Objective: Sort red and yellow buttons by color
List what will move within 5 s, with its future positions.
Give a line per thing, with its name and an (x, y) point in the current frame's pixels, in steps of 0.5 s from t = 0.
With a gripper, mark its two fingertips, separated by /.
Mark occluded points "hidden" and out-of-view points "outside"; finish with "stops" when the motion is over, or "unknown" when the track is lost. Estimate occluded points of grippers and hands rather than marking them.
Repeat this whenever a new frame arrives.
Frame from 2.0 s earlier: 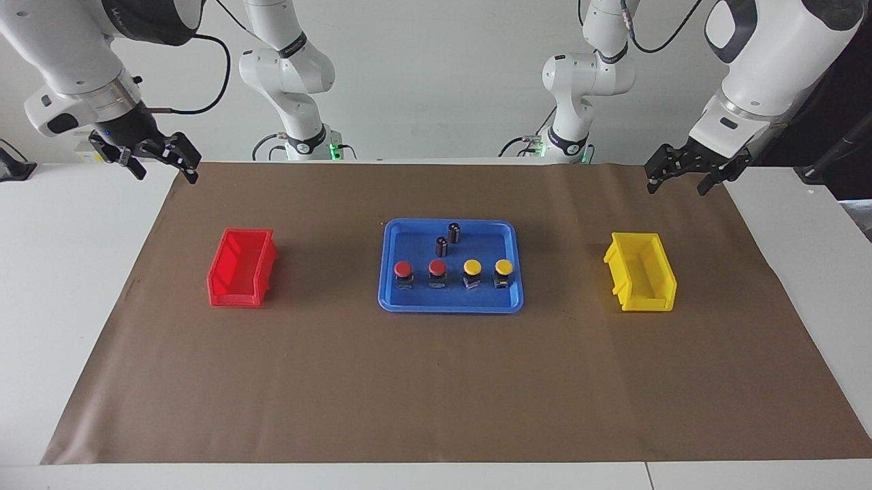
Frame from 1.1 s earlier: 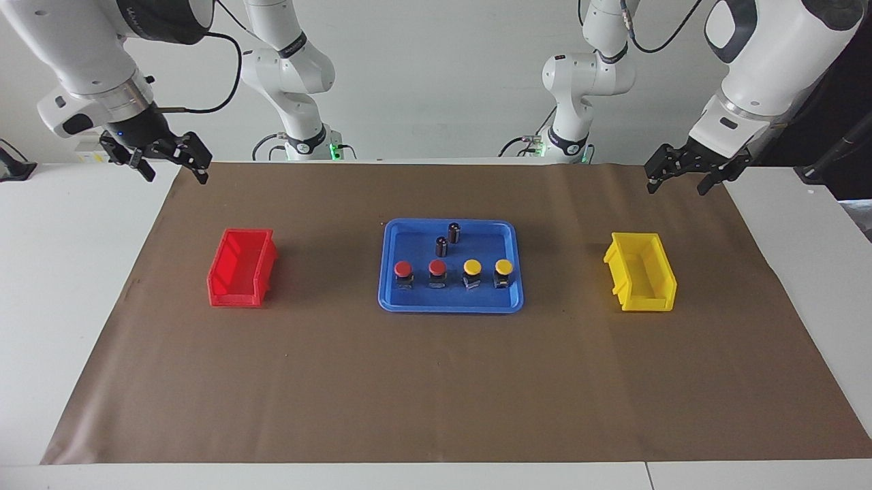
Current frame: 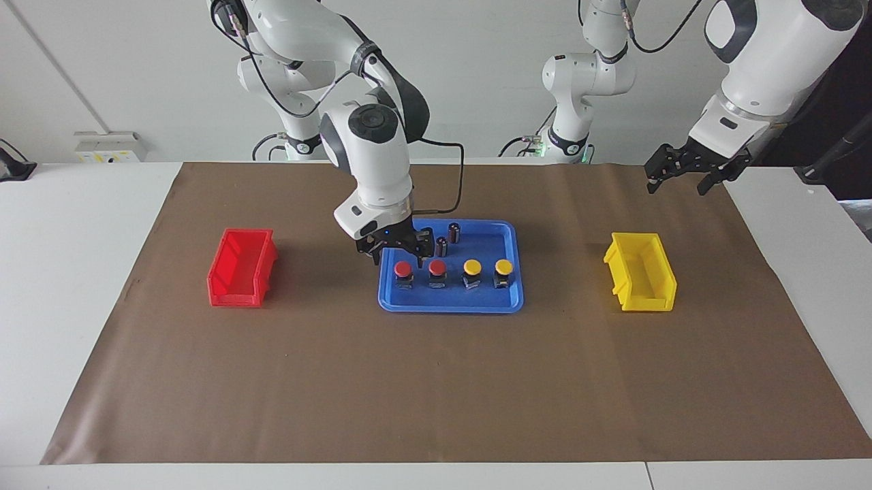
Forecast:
red push button: (403, 274) (403, 274) (403, 274) (403, 274) (401, 275) (344, 258) (261, 237) (233, 240) (234, 246) (241, 250) (246, 252)
robot's left gripper: (654, 190)/(700, 191) (654, 190)/(700, 191) (654, 190)/(700, 191) (654, 190)/(700, 191) (658, 190)/(704, 191) (656, 191)/(702, 191) (570, 226)/(610, 221) (507, 261)/(537, 256) (490, 265)/(518, 260) (490, 268)/(517, 264) (497, 266)/(512, 262)
robot's right gripper: (379, 263)/(418, 265) (384, 270)/(417, 272) (385, 275)/(415, 276) (389, 272)/(418, 273) (394, 272)/(413, 273) (356, 260)/(375, 263) (227, 224)/(246, 223) (220, 233)/(238, 232) (224, 243)/(242, 242) (231, 248)/(248, 247) (236, 248)/(253, 247)

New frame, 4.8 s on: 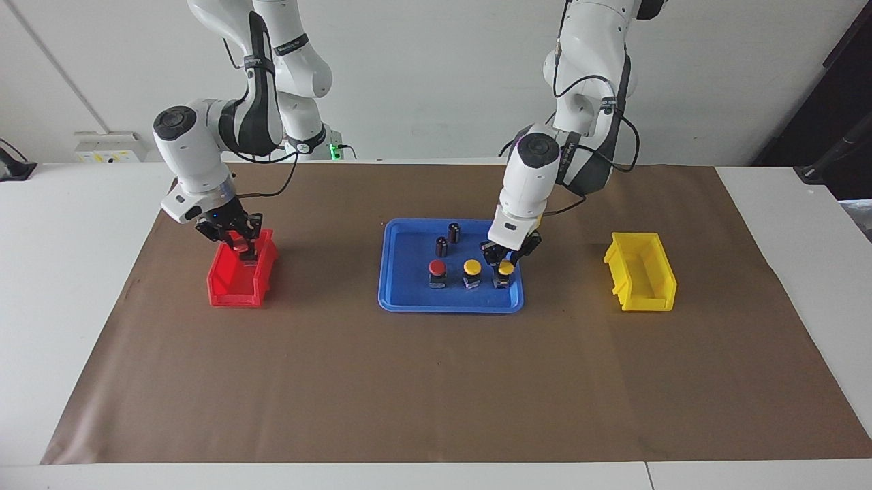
red push button: (437, 274) (437, 274) (437, 274) (437, 274) (437, 274) (437, 274) (437, 274) (437, 274) (435, 272) (317, 244) (229, 252)
yellow push button: (504, 275) (542, 261) (630, 255) (654, 251) (643, 258) stops
robot's left gripper: (496, 270)/(510, 266) (528, 254)/(544, 251) (626, 249)/(644, 248) (652, 245)/(668, 245) (637, 254)/(653, 254) (630, 253)/(655, 253) (649, 233)/(689, 234) (668, 179)/(715, 182) (639, 212)/(685, 213) (500, 262)/(538, 257) (454, 264)/(490, 259)
robot's right gripper: (235, 249)/(252, 247) (235, 248)/(254, 247) (217, 237)/(245, 234) (336, 246)/(370, 247) (426, 271)/(456, 273) (425, 277)/(454, 279) (423, 275)/(451, 277) (426, 275)/(449, 276) (426, 275)/(442, 276) (293, 242)/(313, 242) (208, 254)/(227, 253)

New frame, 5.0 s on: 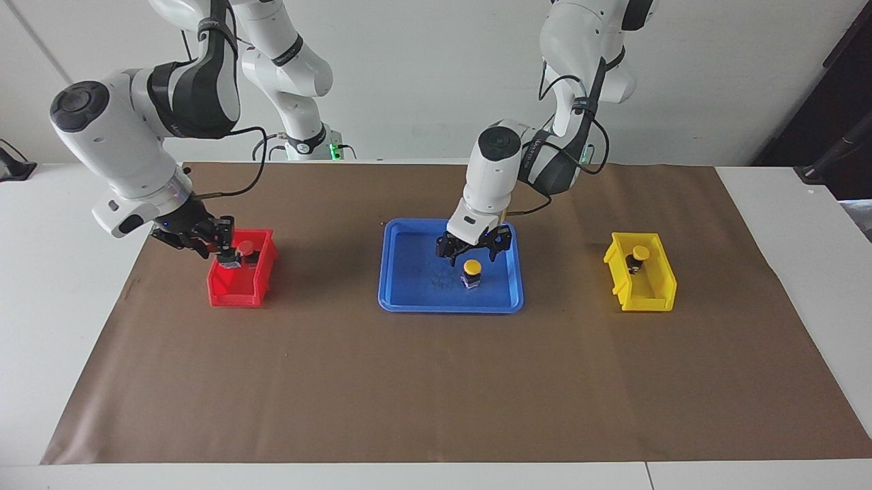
red push button: (223, 253) (227, 258) (230, 265) (235, 272) stops
yellow push button: (471, 274) (471, 274) (490, 267) (587, 261) (672, 266) (653, 274) (647, 282) stops
robot's left gripper: (453, 264)/(489, 260) (456, 273)/(486, 268) (472, 271)/(488, 267) (577, 254)/(595, 251) (667, 263)/(685, 262) (650, 272)/(667, 271) (641, 282)/(658, 281) (643, 284)/(659, 283) (643, 285)/(662, 284) (636, 285)/(659, 285) (647, 282)/(678, 281)
robot's right gripper: (208, 255)/(227, 254) (215, 258)/(234, 256) (218, 269)/(236, 267) (223, 274)/(240, 273) (224, 279)/(240, 278) (203, 269)/(232, 267) (174, 209)/(223, 206) (150, 175)/(203, 174) (150, 167)/(202, 167) (139, 167)/(191, 168) (151, 167)/(202, 167)

